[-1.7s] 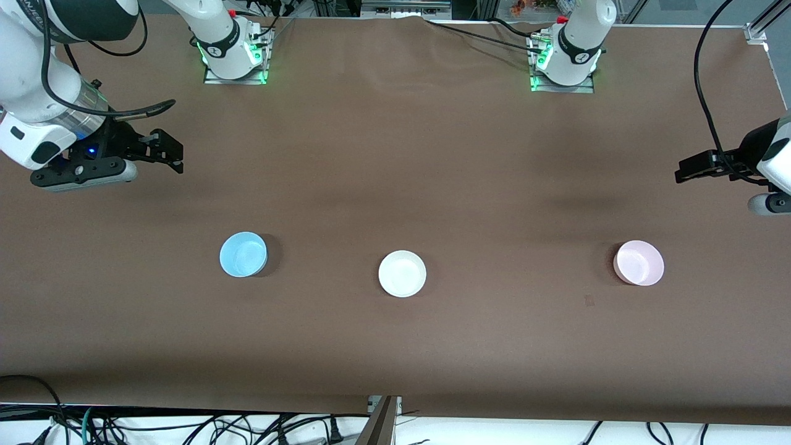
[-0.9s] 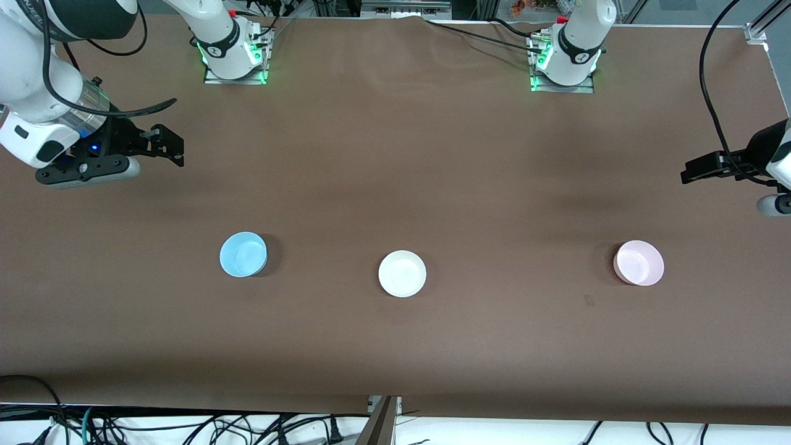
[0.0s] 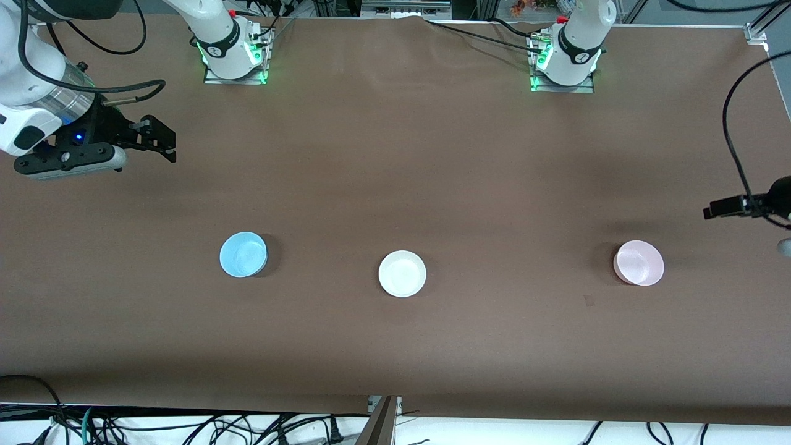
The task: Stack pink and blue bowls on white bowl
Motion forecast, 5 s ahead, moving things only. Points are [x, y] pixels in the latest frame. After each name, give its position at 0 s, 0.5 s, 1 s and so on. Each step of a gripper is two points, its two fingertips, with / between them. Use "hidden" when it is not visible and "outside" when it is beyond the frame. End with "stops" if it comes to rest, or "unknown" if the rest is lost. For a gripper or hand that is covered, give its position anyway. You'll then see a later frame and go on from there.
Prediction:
pink bowl: [639, 262] [639, 262] [639, 262] [639, 262] [639, 262] [639, 262] [631, 263] [620, 265] [555, 268] [462, 263] [422, 262]
robot's left gripper: [706, 215]/[749, 213] [678, 257]/[714, 258] [662, 271]/[693, 272] [654, 277]/[683, 277] [651, 276]/[669, 276] [651, 265]/[669, 264] [653, 261]/[661, 261] [652, 263]/[653, 263] [572, 267]/[573, 267] [479, 262]/[480, 262] [433, 256]/[434, 256]
robot's right gripper: [123, 167]/[172, 159] [130, 172]/[178, 163] [134, 176]/[182, 167] [136, 181]/[183, 173] [126, 179]/[175, 172] stops

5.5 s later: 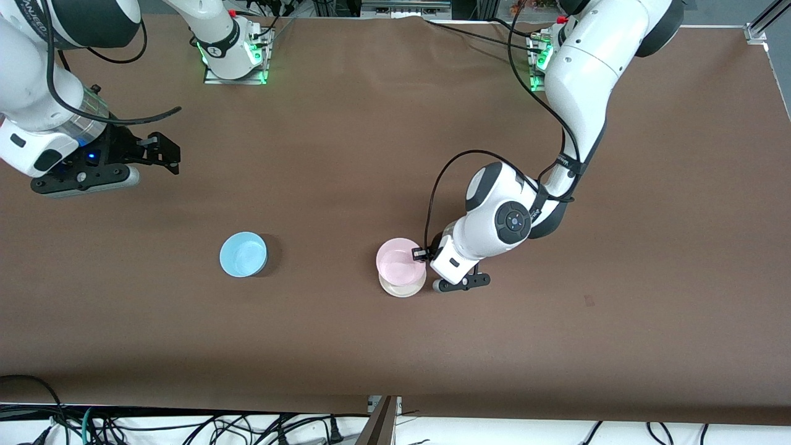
blue bowl: [243, 255] [243, 255] [243, 255] [243, 255] [243, 255] [243, 255] [243, 255] [243, 255] [250, 257] [287, 259] [356, 254]
robot's left gripper: [420, 258]/[421, 258] [423, 261]/[424, 261] [424, 262]/[424, 262] [424, 264]/[424, 264] [418, 266]/[429, 264] [428, 271]/[441, 267] [487, 276]/[513, 269] [601, 241]/[644, 238] [667, 181]/[716, 174] [655, 167]/[704, 163] [654, 171]/[703, 167]
robot's right gripper: [125, 179]/[175, 171] [125, 179]/[175, 171] [125, 179]/[175, 171] [132, 181]/[180, 173] [175, 220]/[216, 212] [199, 252]/[236, 245] [199, 258]/[234, 252] [207, 267]/[232, 262] [224, 266]/[227, 265] [256, 261]/[256, 261] [339, 248]/[340, 249]

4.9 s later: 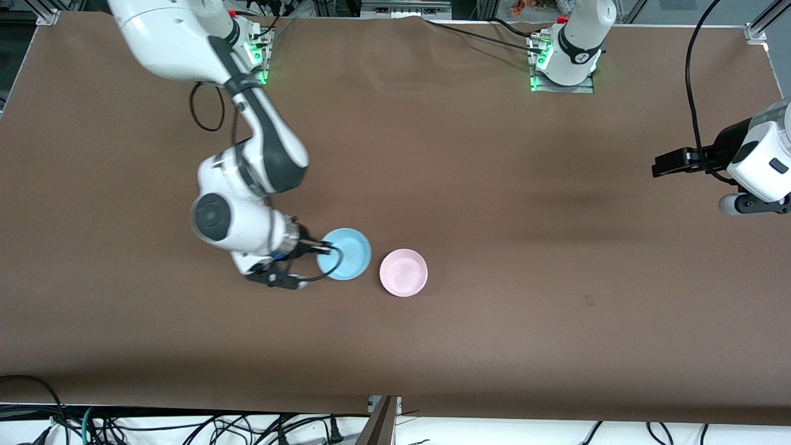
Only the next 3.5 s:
blue bowl: [345, 253] [402, 258] [403, 262] [404, 266] stops
robot's right gripper: [322, 249]/[323, 250] [381, 251]/[382, 251] [384, 258]/[384, 258] [383, 261]/[384, 261] [385, 260]/[386, 261] [382, 262]/[382, 263] [377, 262]/[387, 264] [348, 258]/[382, 267]

